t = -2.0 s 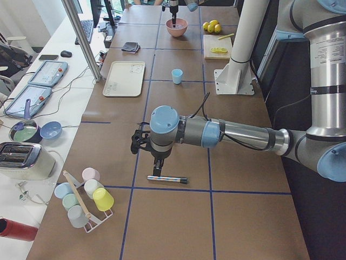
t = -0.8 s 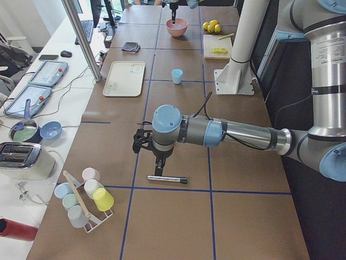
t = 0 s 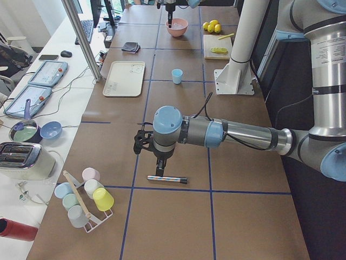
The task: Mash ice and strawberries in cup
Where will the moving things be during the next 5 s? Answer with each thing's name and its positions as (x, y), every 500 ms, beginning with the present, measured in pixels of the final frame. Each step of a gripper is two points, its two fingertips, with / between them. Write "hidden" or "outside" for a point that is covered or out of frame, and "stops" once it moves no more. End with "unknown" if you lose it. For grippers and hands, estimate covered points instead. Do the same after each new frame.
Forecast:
clear ice cube: (170, 27) (172, 40) (175, 52) (178, 65) (177, 69) hidden hidden hidden hidden hidden hidden
robot's left gripper: (160, 173)/(163, 154) (160, 174)/(163, 155) (160, 175)/(164, 156) (160, 175)/(164, 156) (160, 175)/(164, 156) (160, 175)/(164, 156) (160, 175)/(164, 156) (160, 175)/(164, 156) (160, 173)/(163, 154) (160, 161)/(163, 142) (164, 146)/(166, 129)
robot's right gripper: (170, 28)/(170, 27) (175, 45)/(175, 43) (178, 59)/(178, 57) (178, 66)/(178, 64) (177, 69)/(177, 67) (177, 70)/(177, 68) (177, 70)/(177, 68) (177, 71)/(177, 65) (177, 71)/(177, 63) (170, 63)/(171, 55) (161, 43)/(162, 36)

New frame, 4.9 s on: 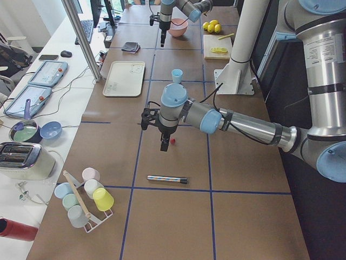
robot's left gripper: (163, 149)/(165, 132) (166, 140)/(167, 124) (167, 138)/(168, 123) (170, 134)/(170, 121) (171, 135)/(171, 122) (171, 142)/(171, 130) (171, 145)/(171, 133) (171, 145)/(171, 134) (171, 145)/(171, 135) (171, 144)/(171, 136) (172, 142)/(172, 138)
robot's right gripper: (162, 47)/(163, 40) (159, 28)/(159, 21) (161, 17)/(160, 11) (161, 9)/(160, 4) (165, 4)/outside stops

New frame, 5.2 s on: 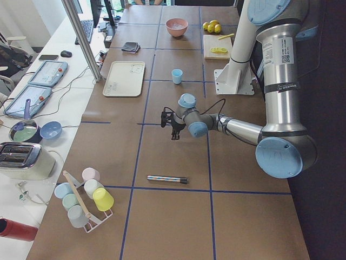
red strawberry: (175, 137) (173, 109) (171, 82) (173, 76) (176, 70) (178, 70) hidden hidden hidden hidden hidden
robot's left gripper: (173, 139)/(173, 135) (173, 118)/(173, 114) (170, 84)/(170, 81) (173, 70)/(172, 67) (175, 71)/(174, 68) (178, 72)/(177, 69) (178, 73)/(177, 69) (178, 74)/(176, 65) (174, 75)/(173, 66) (164, 86)/(165, 76) (154, 106)/(157, 96)

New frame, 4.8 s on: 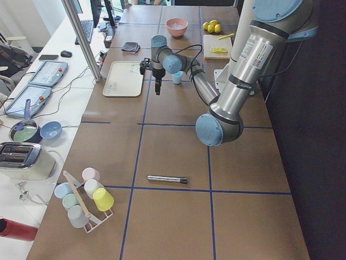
steel muddler with black tip: (168, 179) (168, 179) (168, 179) (168, 179) (168, 179) (168, 179) (168, 179) (167, 178) (166, 175) (165, 173) (159, 157)
robot's left gripper: (158, 95)/(160, 85) (151, 122)/(155, 110) (152, 155)/(157, 140) (152, 179)/(156, 164) (154, 185)/(156, 169) (155, 185)/(157, 169) (156, 184)/(158, 169) (157, 185)/(159, 170) (158, 184)/(159, 173) (158, 180)/(158, 175) (151, 161)/(152, 157)

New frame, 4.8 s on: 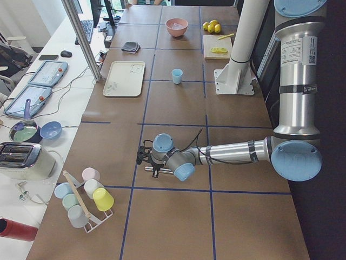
steel muddler with black tip: (165, 171) (152, 142) (140, 114) (145, 93) (150, 72) (157, 61) (165, 58) (173, 56) (176, 53) (174, 54) (172, 57)
robot's left gripper: (156, 174)/(157, 169) (145, 144)/(147, 139) (130, 113)/(132, 109) (127, 89)/(129, 85) (139, 65)/(142, 61) (149, 55)/(152, 52) (158, 51)/(160, 49) (171, 51)/(173, 49) (172, 49)/(174, 47) (170, 48)/(172, 45) (166, 53)/(168, 50)

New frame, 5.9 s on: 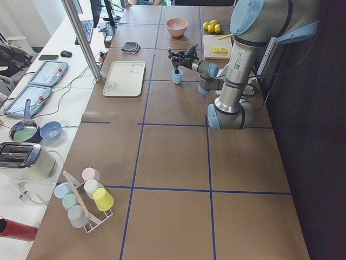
steel muddler with black tip: (173, 61) (173, 64) (173, 65) (173, 66) (173, 63) (172, 56) (170, 49) (165, 57) (160, 76) (163, 93) (166, 109)
robot's left gripper: (169, 56)/(171, 54) (168, 59)/(171, 57) (168, 60)/(170, 57) (168, 61)/(170, 59) (168, 60)/(170, 58) (169, 49)/(171, 46) (166, 38)/(169, 35) (158, 51)/(161, 47) (152, 74)/(154, 70) (151, 90)/(153, 85) (157, 107)/(158, 102)

